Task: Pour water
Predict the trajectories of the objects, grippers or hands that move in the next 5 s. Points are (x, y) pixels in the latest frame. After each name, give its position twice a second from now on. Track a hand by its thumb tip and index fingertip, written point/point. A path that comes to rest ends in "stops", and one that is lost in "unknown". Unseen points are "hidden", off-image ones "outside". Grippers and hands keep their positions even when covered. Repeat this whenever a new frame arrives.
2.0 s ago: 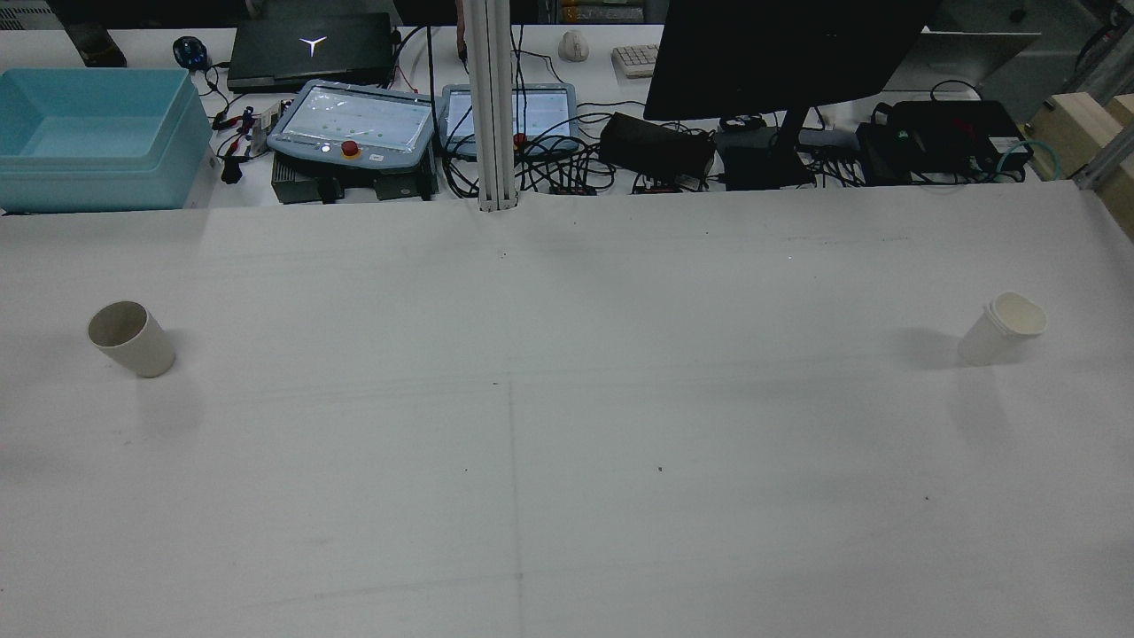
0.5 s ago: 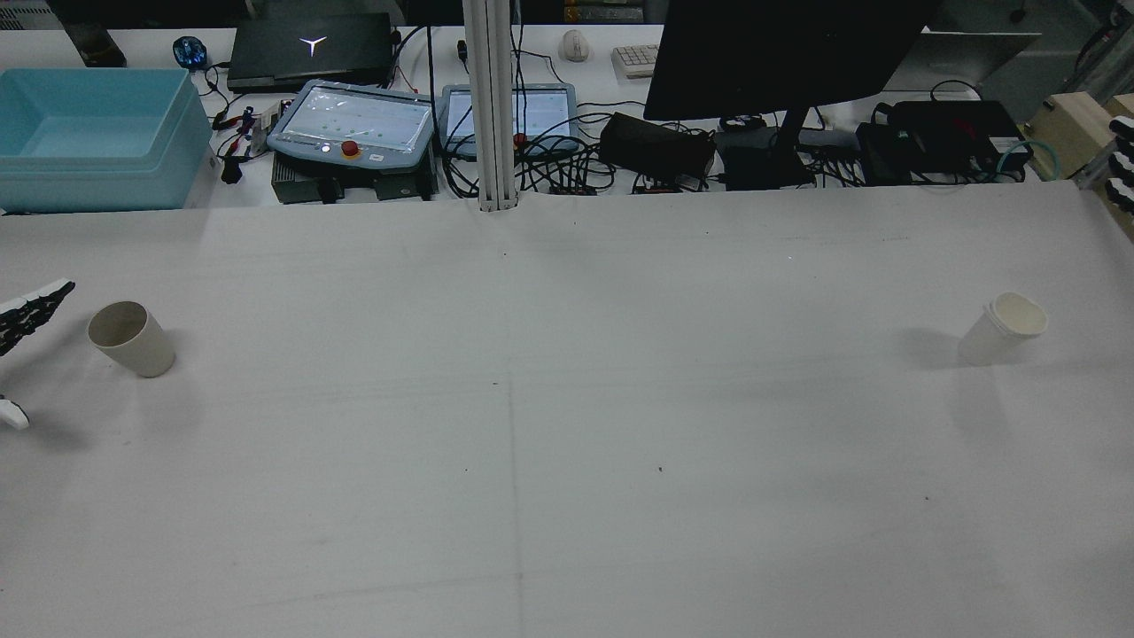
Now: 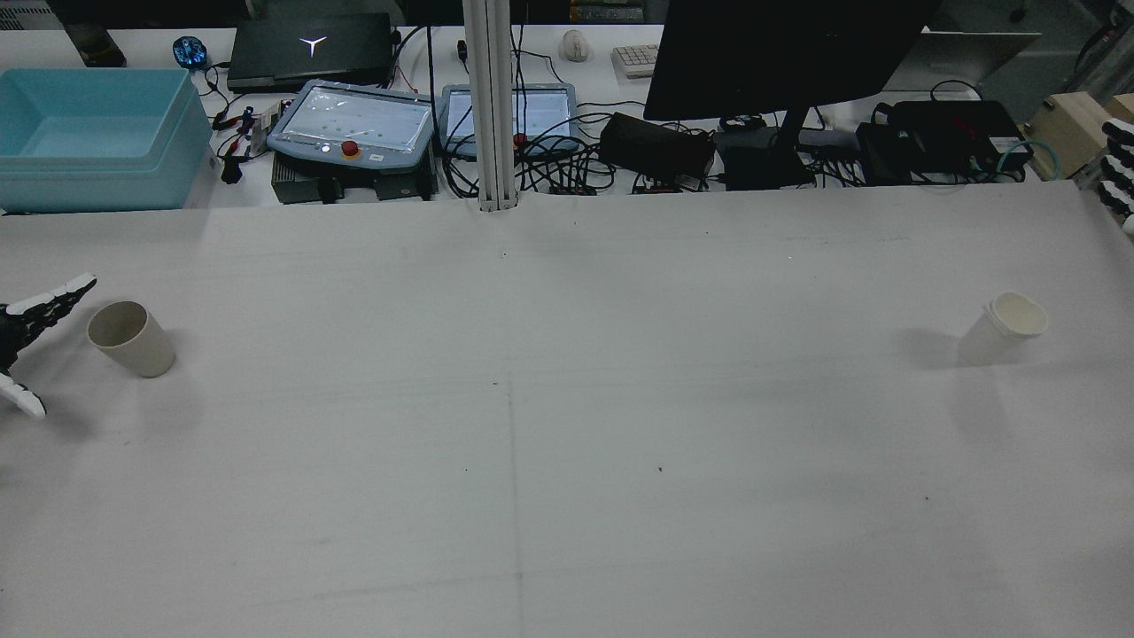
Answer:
beige mug: (133, 339) (133, 339) (135, 337) (138, 335) (125, 345) (117, 341) (110, 336) (124, 296) (140, 274) (140, 267) (139, 262)
left robot hand: (43, 415)/(96, 278) (66, 408)/(111, 271) (97, 409)/(137, 272) (133, 414)/(170, 281) (133, 415)/(177, 285) (140, 401)/(175, 292) (148, 385)/(174, 299) (171, 332)/(198, 268) (181, 311)/(220, 247) (186, 305)/(221, 239) (189, 299)/(221, 233)
right robot hand: (1123, 229)/(1104, 124) (1120, 228)/(1096, 127) (1118, 229)/(1094, 128) (1118, 229)/(1095, 128) (1123, 230)/(1103, 129) (1125, 232)/(1111, 129) (1126, 236)/(1118, 131) (1095, 298)/(1116, 185) (1054, 349)/(1069, 238) (1022, 365)/(1030, 253) (994, 376)/(995, 265)

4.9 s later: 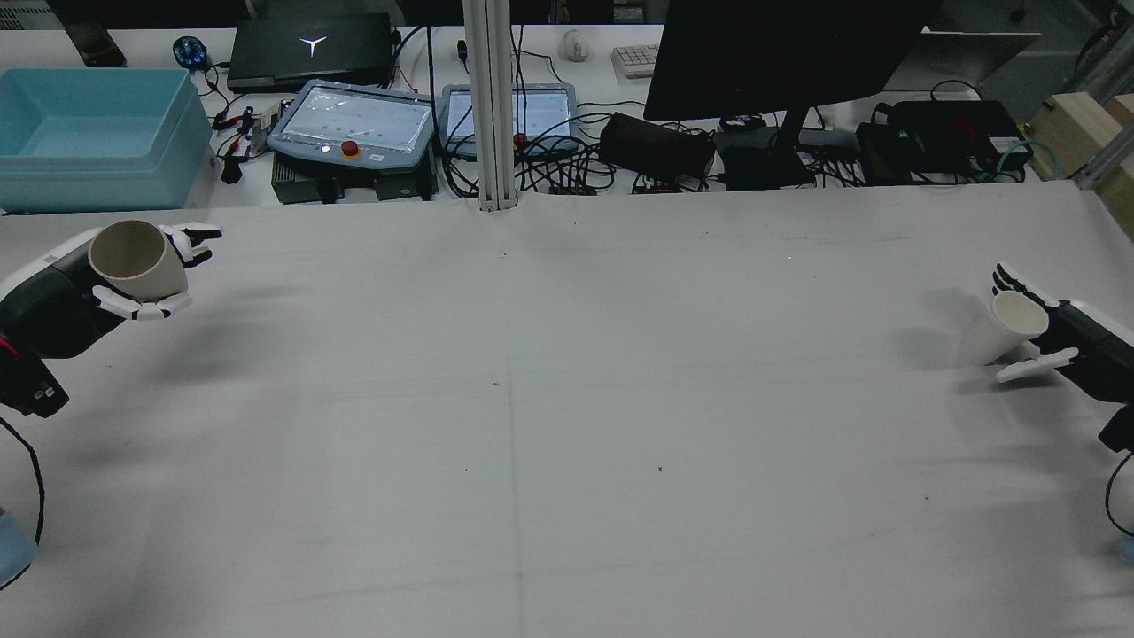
beige mug: (140, 262) (137, 263) (135, 264) (177, 270) (292, 286) (427, 303) (585, 324) (647, 316) (667, 288) (634, 263) (523, 242)
white paper cup: (1003, 330) (1001, 327) (1006, 324) (1017, 292) (1012, 211) (989, 124) (943, 33) (851, 60) (762, 155) (763, 207) (897, 193)
left robot hand: (190, 299)/(221, 232) (187, 300)/(219, 234) (184, 301)/(217, 236) (224, 308)/(255, 244) (329, 327)/(359, 268) (455, 347)/(472, 287) (603, 369)/(597, 302) (666, 362)/(651, 291) (686, 336)/(671, 264) (656, 312)/(646, 241) (551, 290)/(557, 225)
right robot hand: (998, 378)/(999, 266) (983, 365)/(979, 264) (980, 343)/(963, 266) (983, 310)/(959, 243) (972, 230)/(955, 161) (942, 147)/(932, 85) (891, 64)/(887, 15) (812, 94)/(813, 15) (757, 196)/(761, 62) (775, 248)/(779, 95) (902, 224)/(900, 106)

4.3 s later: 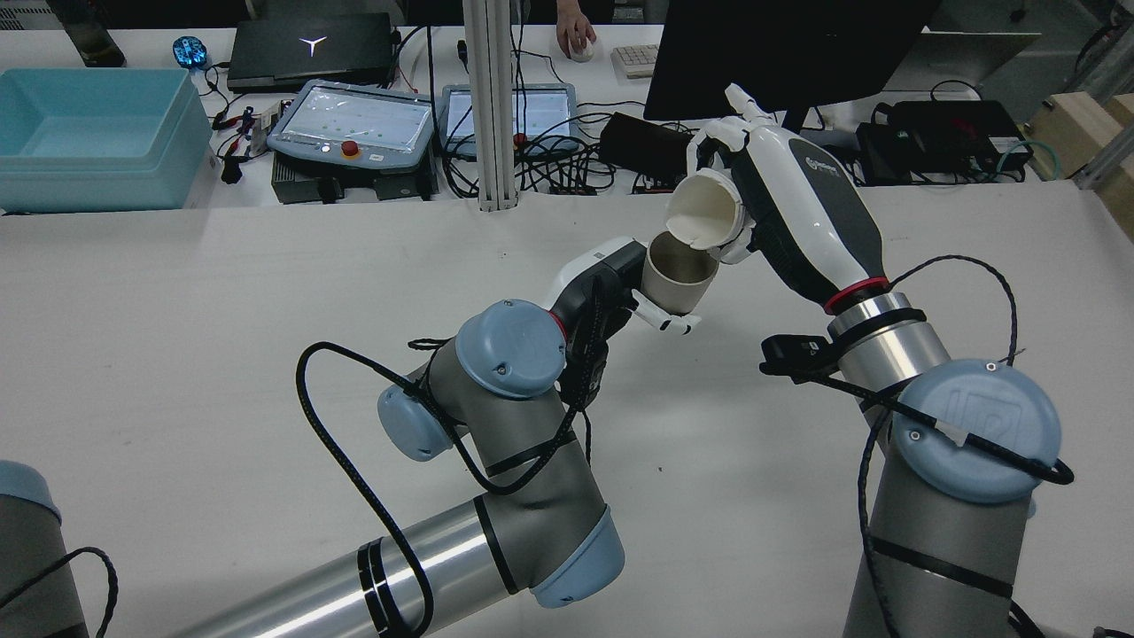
beige mug: (679, 271) (567, 251) (456, 230) (345, 209) (263, 214) (216, 231) (196, 238) (168, 255) (141, 273) (115, 283) (81, 294)
white paper cup: (709, 213) (843, 198) (977, 184) (1111, 170) (1099, 224) (1045, 273) (1025, 288) (1037, 279) (1028, 287) (994, 315) (991, 317)
left robot hand: (698, 321)/(682, 248) (593, 299)/(593, 232) (488, 276)/(503, 215) (383, 254)/(413, 198) (304, 256)/(339, 201) (257, 271)/(294, 218) (238, 278)/(276, 225) (209, 294)/(246, 241) (182, 311)/(219, 257) (159, 317)/(193, 264) (124, 328)/(157, 269)
right robot hand: (725, 257)/(730, 90) (851, 234)/(851, 102) (977, 210)/(972, 113) (1103, 187)/(1093, 125) (1067, 240)/(1051, 186) (1010, 289)/(994, 235) (994, 304)/(984, 246) (1014, 299)/(1014, 222) (1037, 292)/(1046, 193) (1050, 286)/(1061, 175) (1051, 279)/(1061, 169)

